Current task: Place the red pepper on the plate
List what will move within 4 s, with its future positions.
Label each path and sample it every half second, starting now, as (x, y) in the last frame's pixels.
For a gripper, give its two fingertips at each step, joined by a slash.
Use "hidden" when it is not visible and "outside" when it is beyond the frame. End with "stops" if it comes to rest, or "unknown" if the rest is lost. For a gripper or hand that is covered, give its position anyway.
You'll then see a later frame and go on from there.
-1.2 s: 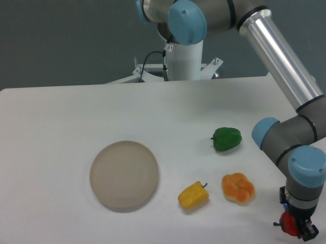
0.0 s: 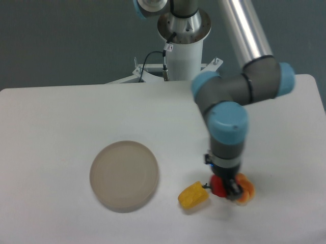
red pepper: (222, 186) (172, 171) (140, 169) (131, 169) (130, 169) (128, 171) stops
gripper: (227, 193)/(218, 178) (174, 177)/(166, 163) (141, 178)/(133, 165) (138, 175)/(128, 164) (137, 175)/(126, 165) (135, 177)/(124, 166) (136, 178)/(124, 167) (138, 179)/(122, 165) (138, 179)/(120, 162)

